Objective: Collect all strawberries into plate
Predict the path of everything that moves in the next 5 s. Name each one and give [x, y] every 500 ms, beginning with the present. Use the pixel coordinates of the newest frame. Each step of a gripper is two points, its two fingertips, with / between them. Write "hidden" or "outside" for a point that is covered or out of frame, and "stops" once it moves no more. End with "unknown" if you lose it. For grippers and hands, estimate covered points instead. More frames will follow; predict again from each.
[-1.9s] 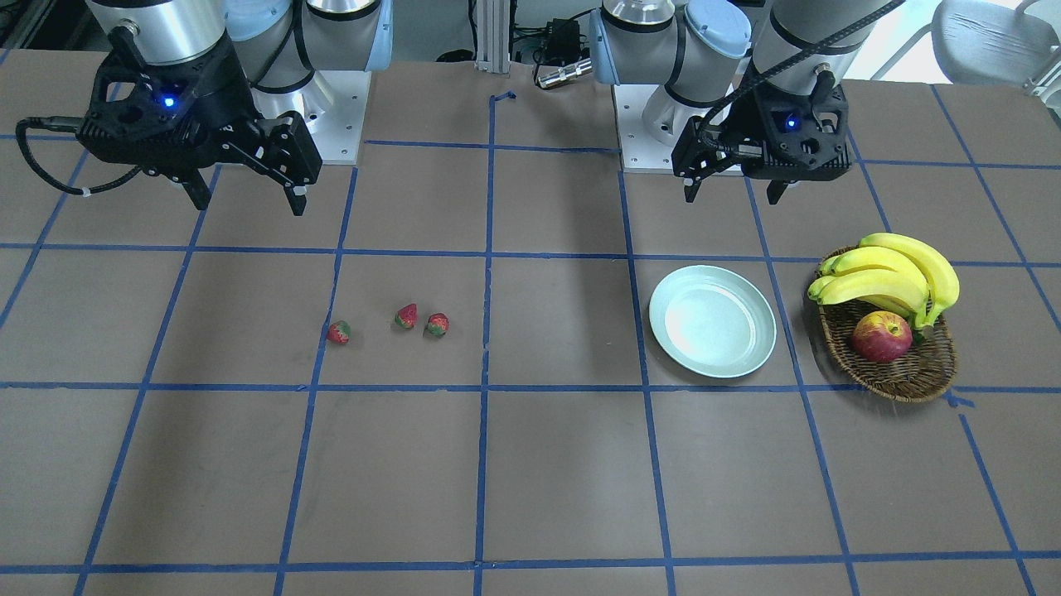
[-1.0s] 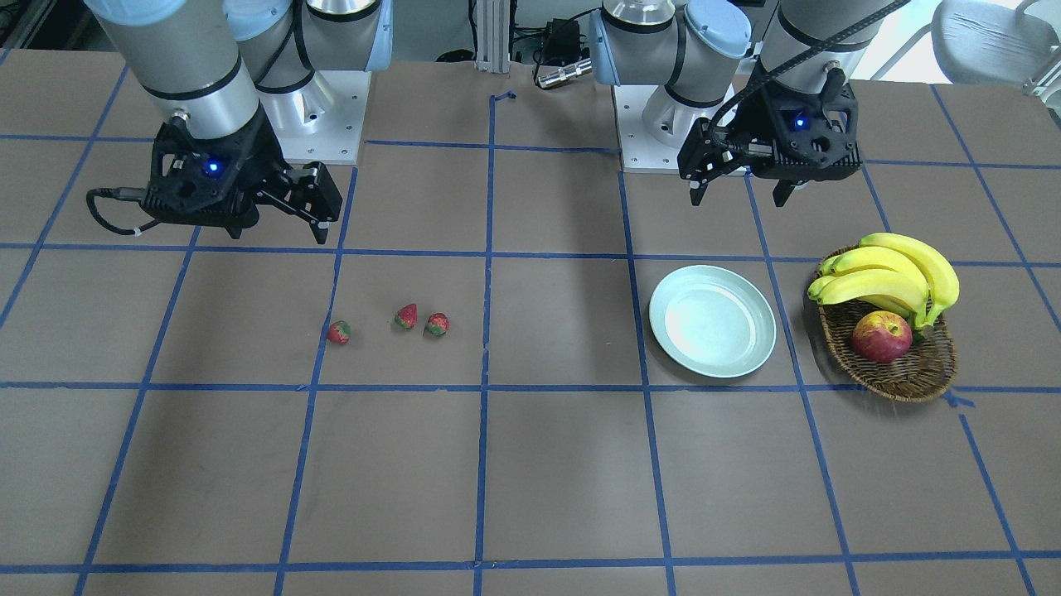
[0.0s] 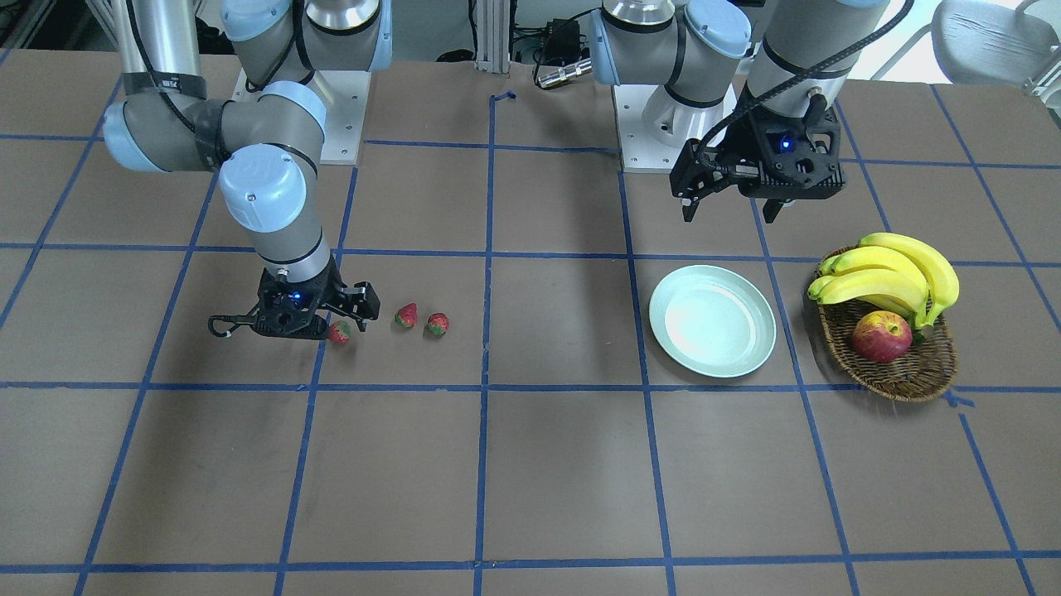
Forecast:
red strawberry: [338, 333] [338, 333] [338, 333] [347, 340] [353, 344] hidden hidden hidden [526, 331] stops
robot's left gripper: [762, 219]/[689, 219] [761, 217]/[687, 217] [762, 207]/[688, 206] [779, 200]/[701, 200] stops
robot's right gripper: [362, 326]/[304, 322] [363, 335]/[308, 332] [360, 337]/[319, 334] [349, 341]/[328, 339] [395, 349]/[373, 346] [505, 341]/[484, 335] [535, 342]/[512, 334] [535, 336]/[481, 320] [479, 329]/[424, 313] [469, 330]/[416, 314] [472, 334]/[421, 319]

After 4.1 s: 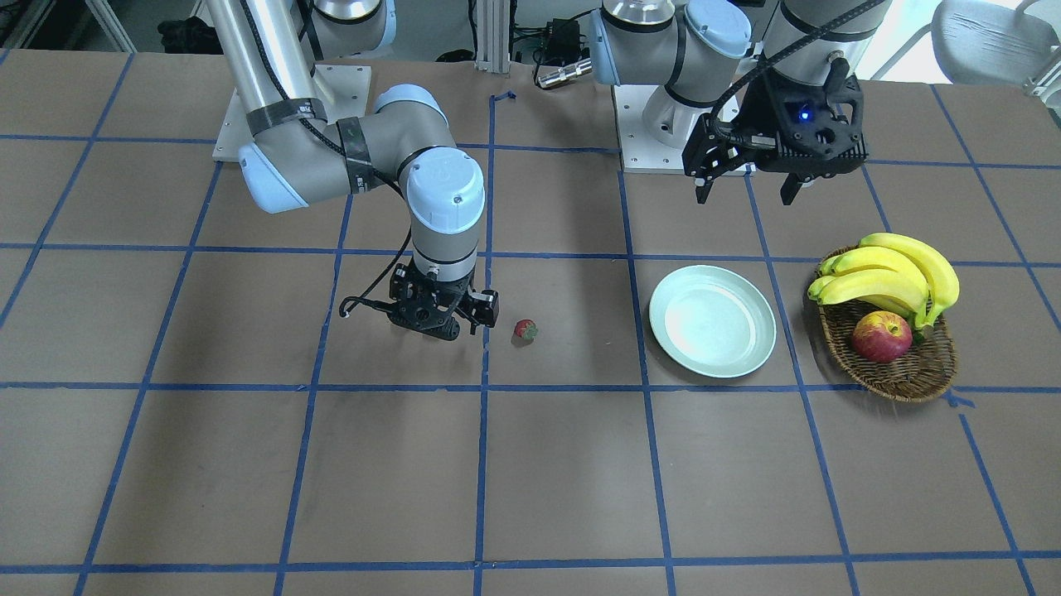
robot's right gripper: [472, 327]/[417, 311] [471, 332]/[418, 316] [471, 334]/[422, 320] [461, 331]/[430, 322] [458, 332]/[439, 327] [504, 327]/[485, 321] [549, 319]/[532, 310] [565, 324]/[548, 313] [578, 327]/[539, 302] [549, 314]/[499, 290] [476, 308]/[423, 291]

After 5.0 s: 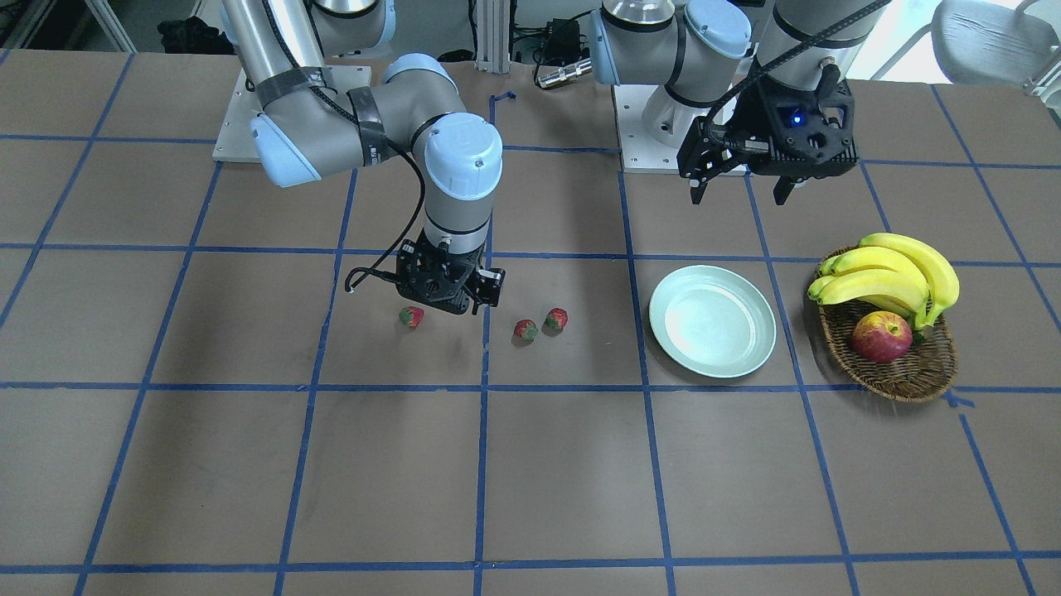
red strawberry: [411, 316] [411, 316] [419, 316] [448, 317] [477, 318] [520, 323] [582, 334] stops
robot's right gripper: [476, 308]/[423, 291] [439, 314]/[390, 301] [427, 318]/[398, 310] [424, 322]/[405, 317] [469, 325]/[450, 318] [540, 327]/[523, 318] [593, 337]/[577, 327] [597, 328]/[582, 316] [608, 332]/[574, 304] [586, 313]/[537, 284] [467, 290]/[403, 267]

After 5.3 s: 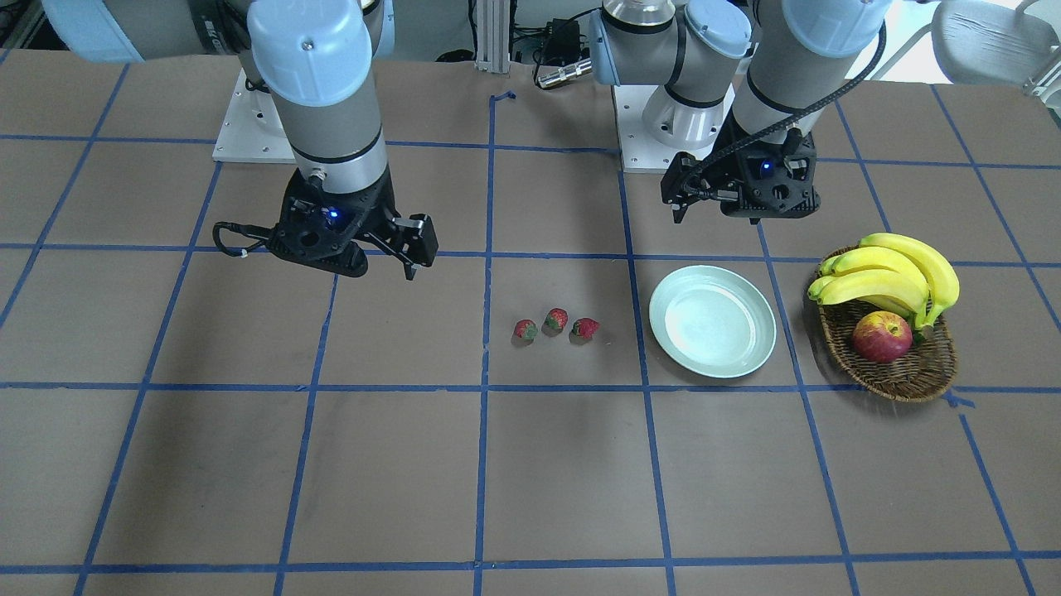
red strawberry: [584, 329] [584, 329] [584, 329] [584, 329] hidden hidden hidden hidden [640, 341] hidden hidden
robot's left gripper: [746, 218]/[678, 219] [711, 230]/[653, 247] [668, 262]/[619, 288] [645, 288]/[603, 319] [615, 297]/[579, 331] [606, 309]/[572, 343] [599, 316]/[572, 343] [597, 327]/[583, 339] [664, 332]/[648, 343] [731, 317]/[712, 325] [744, 317]/[725, 324]
robot's right gripper: [410, 270]/[339, 253] [386, 209]/[304, 198] [373, 188]/[285, 187] [299, 201]/[204, 200] [315, 199]/[225, 200] [321, 195]/[230, 199] [242, 190]/[147, 184] [333, 204]/[241, 203] [289, 213]/[195, 209] [295, 195]/[204, 191] [295, 188]/[206, 184]

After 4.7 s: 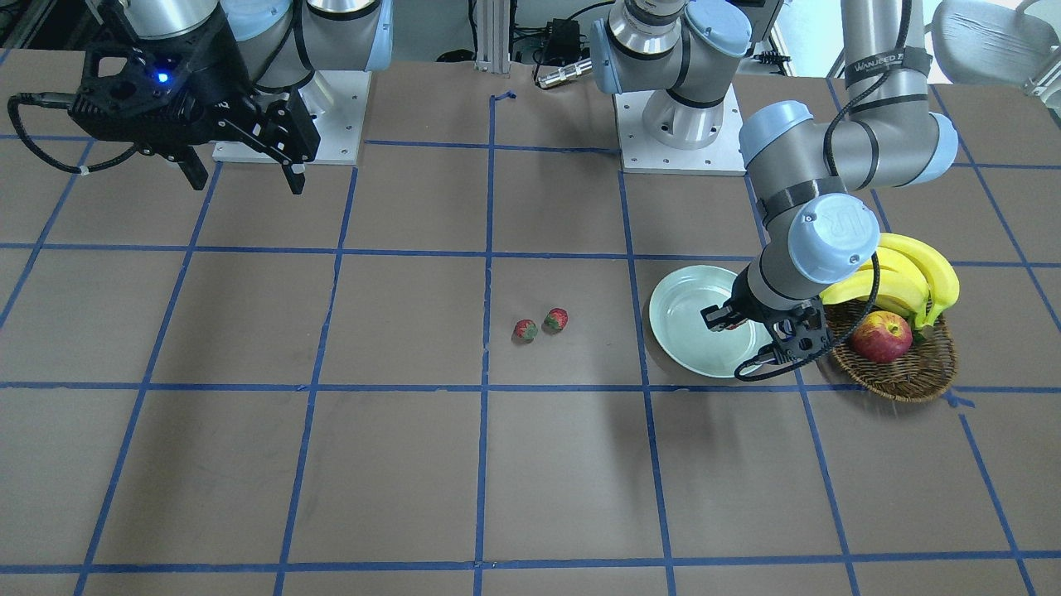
red strawberry: [555, 320] [555, 320] [555, 320] [555, 320] [555, 320] [555, 320] [555, 320] [555, 320] [558, 320] [570, 321] [637, 331]
robot's left gripper: [738, 317]/[719, 325] [745, 318]/[724, 325] [760, 311]/[707, 330] [706, 309]/[656, 332] [645, 305]/[598, 333] [611, 298]/[565, 325] [594, 295]/[549, 320] [591, 296]/[547, 321] [587, 300]/[546, 324] [567, 311]/[550, 322] [628, 328]/[609, 339]

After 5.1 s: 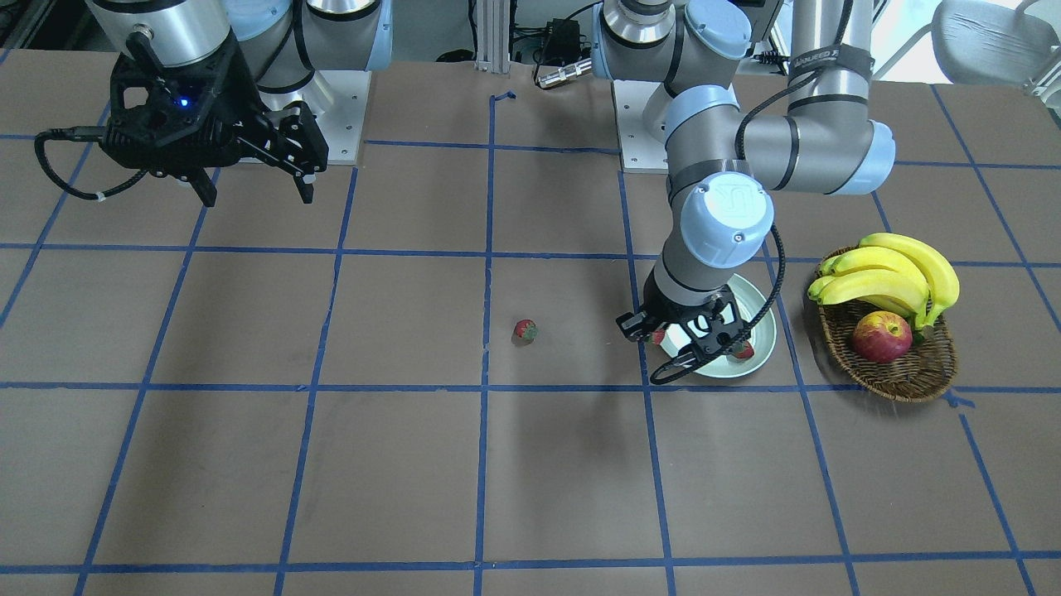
red strawberry: [657, 334] [714, 319] [710, 330] [683, 348] stops
robot's left gripper: [658, 326]/[638, 336] [741, 308]/[719, 316] [758, 299]/[715, 315] [728, 300]/[676, 321] [654, 313]/[606, 338] [583, 318]/[538, 344] [558, 320]/[516, 346] [539, 326]/[517, 339] [542, 331]/[528, 340] [585, 342]/[569, 352] [690, 323]/[673, 330]

